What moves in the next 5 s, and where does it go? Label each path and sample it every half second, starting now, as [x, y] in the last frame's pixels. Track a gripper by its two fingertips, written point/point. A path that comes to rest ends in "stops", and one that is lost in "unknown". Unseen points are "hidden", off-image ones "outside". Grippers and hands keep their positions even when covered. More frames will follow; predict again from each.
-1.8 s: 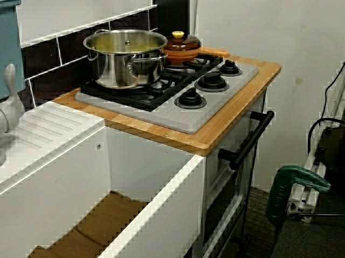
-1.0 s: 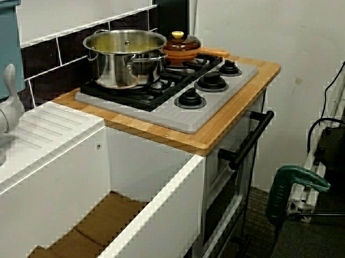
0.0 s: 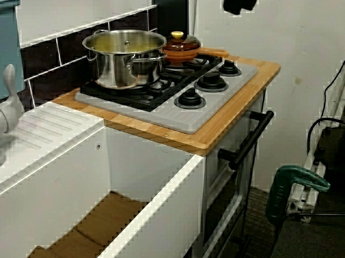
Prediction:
black robot gripper: [232, 13]/[249, 10] [219, 14]/[235, 9] [206, 14]/[222, 9] [193, 14]/[209, 8] [187, 18]/[203, 12] [182, 21]/[198, 15] [179, 27]/[194, 22] [176, 31]/[192, 26] [173, 33]/[189, 28] [171, 35]/[187, 30] [169, 37]/[185, 33]

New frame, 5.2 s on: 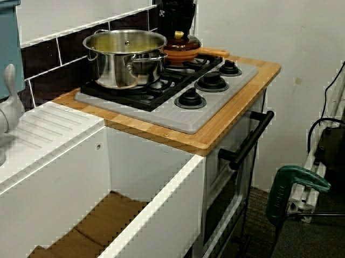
glass lid with yellow knob: [179, 42] [180, 43] [181, 43] [185, 43] [178, 33] [167, 21] [156, 10] [154, 9] [159, 16] [156, 21] [152, 27]
orange frying pan: [186, 52] [187, 52] [188, 52] [192, 52] stops
black robot gripper: [169, 38]/[184, 34] [171, 38]/[185, 34] [173, 38]/[185, 33] [178, 37]/[189, 33] [172, 27]/[182, 25] [162, 16]/[172, 15] [152, 5]/[162, 4] [150, 3]/[161, 1] [154, 8]/[164, 4] [152, 13]/[162, 8] [148, 18]/[159, 14]

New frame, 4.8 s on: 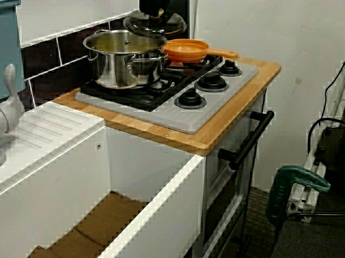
glass lid with yellow knob: [155, 24] [148, 30] [144, 36] [145, 41] [146, 46] [145, 45] [144, 45] [158, 69] [159, 101] [138, 147] [117, 193]
black robot gripper: [150, 16]/[161, 11] [144, 22]/[155, 17] [141, 27]/[152, 23] [141, 32]/[152, 28] [142, 38]/[153, 33] [139, 39]/[153, 33] [136, 41]/[153, 33] [131, 31]/[148, 24] [129, 25]/[146, 18] [132, 23]/[148, 15] [135, 21]/[151, 13]

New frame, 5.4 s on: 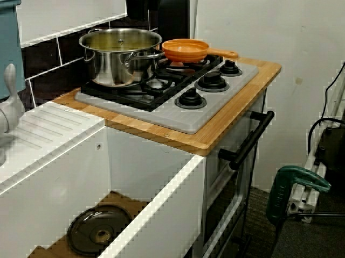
stainless steel pot: [121, 57] [121, 57] [121, 57] [121, 57] [121, 57] [121, 57] [123, 55] [126, 52] [128, 51] [126, 53] [125, 55]
black robot gripper: [137, 20]/[154, 11] [124, 24]/[143, 16] [110, 29]/[133, 21] [104, 36]/[128, 29] [104, 45]/[129, 39] [104, 54]/[129, 50] [105, 63]/[129, 59] [107, 70]/[130, 66] [112, 70]/[132, 65] [114, 66]/[134, 60] [116, 62]/[136, 55]

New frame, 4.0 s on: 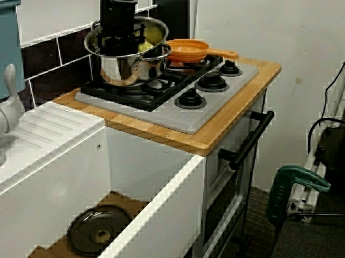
stainless steel pot: [128, 51] [126, 53] [125, 55] [123, 58] stops
black robot gripper: [112, 70]/[132, 65] [114, 66]/[134, 60] [116, 62]/[136, 55] [118, 58]/[138, 50] [118, 54]/[138, 45] [119, 49]/[138, 39] [119, 45]/[138, 34] [118, 49]/[136, 38] [116, 53]/[135, 42] [114, 56]/[133, 44] [114, 56]/[132, 44]

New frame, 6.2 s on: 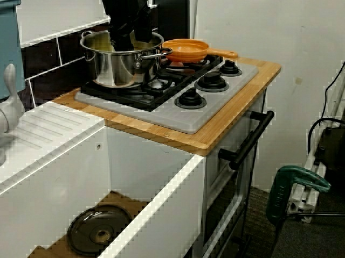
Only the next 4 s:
yellow corn cob: hidden hidden hidden hidden hidden hidden [130, 48] [130, 37] [129, 30]
black robot gripper: [126, 56]/[144, 42] [126, 60]/[144, 47] [126, 65]/[143, 53] [125, 73]/[142, 62] [126, 75]/[139, 65] [125, 68]/[138, 59] [122, 58]/[138, 47] [122, 48]/[137, 36] [122, 41]/[136, 30]

